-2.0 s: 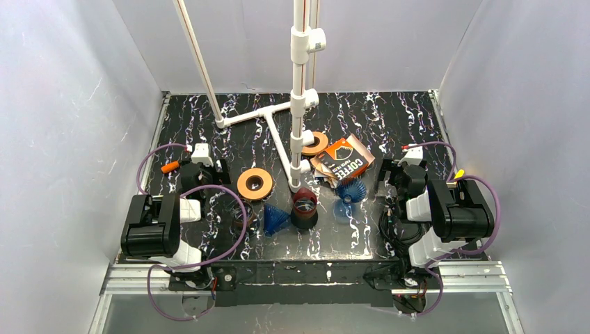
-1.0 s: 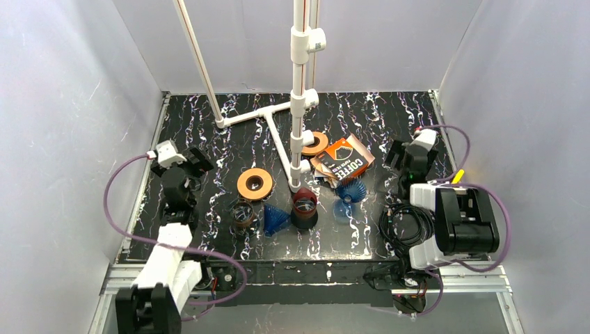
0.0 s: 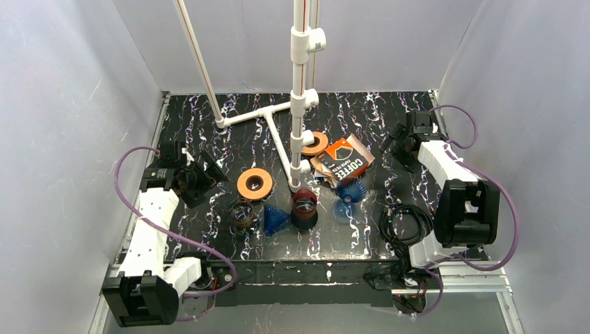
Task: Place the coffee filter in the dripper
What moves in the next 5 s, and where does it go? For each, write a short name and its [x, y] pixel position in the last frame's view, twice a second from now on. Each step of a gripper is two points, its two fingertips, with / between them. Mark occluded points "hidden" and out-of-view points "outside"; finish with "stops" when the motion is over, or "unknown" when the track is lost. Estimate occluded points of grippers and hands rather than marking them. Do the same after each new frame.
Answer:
wooden ring holder: [254, 184] [254, 184] [254, 184] [254, 183] [254, 182] [250, 155] [242, 144] [245, 154] [249, 161] [247, 163] [245, 166]
white pipe stand: [297, 107] [297, 107] [297, 107] [297, 107] [297, 107] [297, 107] [297, 107] [297, 107] [297, 107] [282, 104] [273, 102]
robot's left gripper: [208, 198]/[229, 179] [225, 198]/[244, 178] [234, 200]/[256, 186] [236, 199]/[254, 188] [239, 191]/[249, 186] [236, 164]/[246, 159] [227, 153]/[238, 148] [234, 161]/[243, 157] [239, 171]/[247, 165] [235, 173]/[244, 166] [233, 176]/[242, 169]
robot's right gripper: [384, 153]/[404, 167] [370, 156]/[390, 170] [365, 163]/[385, 176] [356, 158]/[375, 171] [350, 152]/[367, 164] [346, 152]/[364, 164] [338, 147]/[356, 155] [324, 154]/[343, 151] [312, 166]/[332, 156] [292, 160]/[305, 152] [280, 147]/[293, 141]

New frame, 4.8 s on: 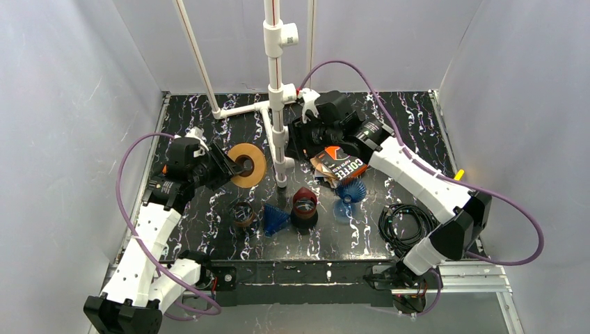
wooden ring holder: [245, 165] [243, 167] [246, 167] [253, 169] [263, 172] [271, 174] [275, 172] [281, 170] [285, 162] [284, 151] [284, 144]
robot's left gripper: [234, 175]/[243, 169] [232, 177]/[241, 170] [234, 175]/[243, 169] [243, 173]/[251, 169] [253, 180]/[261, 175] [262, 181]/[270, 177] [263, 180]/[272, 175] [255, 180]/[273, 173] [259, 179]/[275, 169] [270, 164]/[275, 154] [272, 154]/[274, 149]
robot's right gripper: [285, 153]/[298, 146] [276, 143]/[289, 138] [276, 144]/[295, 138] [286, 157]/[306, 150] [278, 160]/[293, 154] [274, 163]/[284, 160] [279, 162]/[280, 162] [286, 161]/[287, 160] [301, 153]/[302, 153] [294, 137]/[294, 137] [296, 135]/[297, 136]

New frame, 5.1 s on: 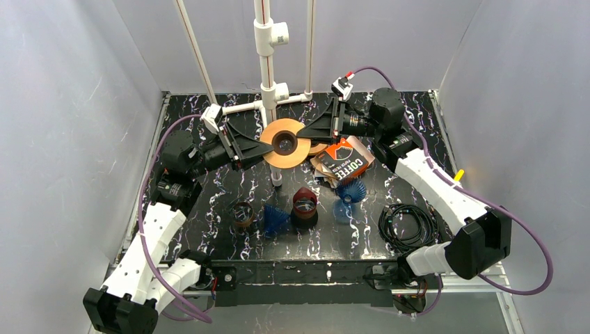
wooden ring holder: [285, 143] [287, 142] [286, 167] [258, 195] [245, 204] [250, 192] [238, 185] [241, 202] [242, 206] stops
robot's left gripper: [273, 152]/[273, 148] [273, 148]/[273, 147] [273, 169]/[273, 168] [247, 202]/[249, 202] [236, 206]/[239, 205] [241, 195]/[243, 193] [229, 188]/[230, 186] [231, 208]/[232, 206] [232, 209]/[233, 207] [227, 215]/[230, 210] [219, 221]/[229, 208]
robot's right gripper: [297, 133]/[297, 134] [298, 133]/[299, 138] [302, 136]/[310, 144] [307, 148]/[319, 153] [309, 153]/[322, 158] [309, 156]/[323, 160] [310, 158]/[324, 162] stops

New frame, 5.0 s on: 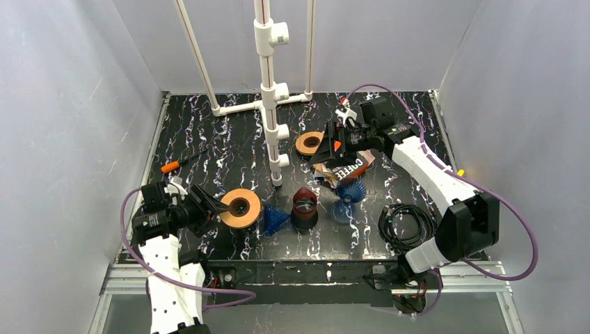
wooden ring holder: [240, 208] [240, 208] [240, 207] [244, 204] [250, 201] [254, 197] [257, 192] [258, 185] stops
small glass carafe with brown band: [242, 215] [242, 215] [243, 215] [245, 214] [252, 211] [256, 207] [258, 203] [260, 198] stops
robot's left gripper: [219, 222]/[229, 207] [226, 226]/[236, 204] [232, 222]/[238, 199] [233, 217]/[236, 195] [240, 216]/[245, 193] [247, 211]/[255, 189] [247, 206]/[254, 184] [248, 198]/[255, 177] [243, 193]/[254, 174] [226, 204]/[245, 188] [216, 217]/[235, 201]
robot's right gripper: [311, 161]/[325, 165] [312, 160]/[326, 164] [312, 159]/[327, 163] [313, 158]/[327, 163] [312, 157]/[327, 162] [312, 158]/[327, 163] [313, 158]/[327, 162] [312, 158]/[326, 163] [312, 158]/[326, 163] [314, 160]/[331, 165] [336, 168]/[358, 175]

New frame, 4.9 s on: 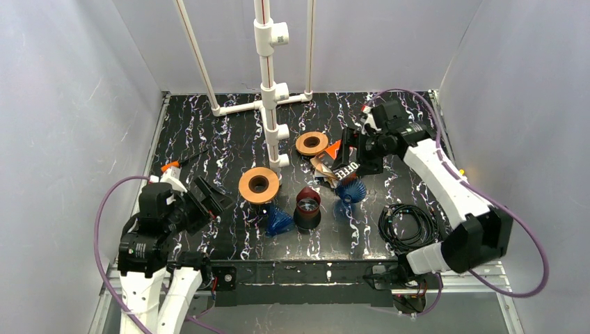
red and black carafe: [307, 209] [307, 209] [307, 209] [307, 209] [307, 209] [307, 209] [314, 202] [323, 193] stops
robot's left gripper: [214, 215]/[234, 199] [227, 223]/[246, 205] [227, 229]/[246, 209] [230, 214]/[248, 194] [229, 214]/[247, 194] stops
robot's right gripper: [333, 168]/[355, 173] [336, 187]/[356, 197] [334, 178]/[355, 184] [297, 191]/[318, 186] [267, 221]/[281, 209] [279, 230]/[292, 219] [290, 221]/[306, 209] [296, 208]/[316, 198] [288, 221]/[302, 212] [277, 222]/[287, 215] [278, 223]/[281, 221]

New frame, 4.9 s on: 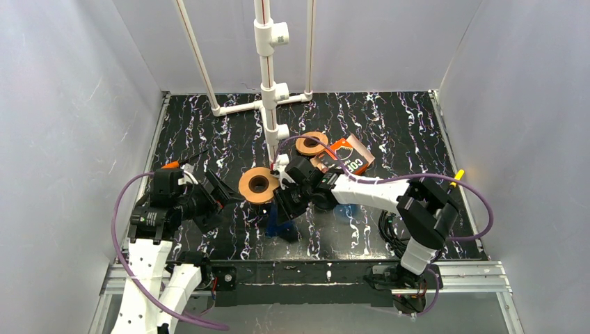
blue cone dripper: [277, 221] [289, 226] [296, 229] [288, 225] [273, 208] [267, 210] [263, 213] [263, 212] [263, 211] [264, 206] hidden
robot's left gripper: [227, 218]/[244, 197] [227, 220]/[244, 199] [227, 225]/[244, 204] [230, 229]/[246, 206] [233, 230]/[250, 207] [233, 212]/[251, 194] [229, 207]/[251, 199] [239, 214]/[259, 212] [253, 213]/[254, 213] [253, 210]/[254, 210] [256, 207]/[258, 207]
robot's right gripper: [277, 223]/[281, 220] [286, 224]/[286, 224] [296, 232]/[296, 232] [289, 234]/[289, 234] [271, 223]/[271, 223] [274, 218]/[274, 218] [267, 227]/[267, 227] [265, 225]/[265, 225] [268, 224]/[268, 224] [271, 228]/[268, 208] [272, 229]/[273, 199]

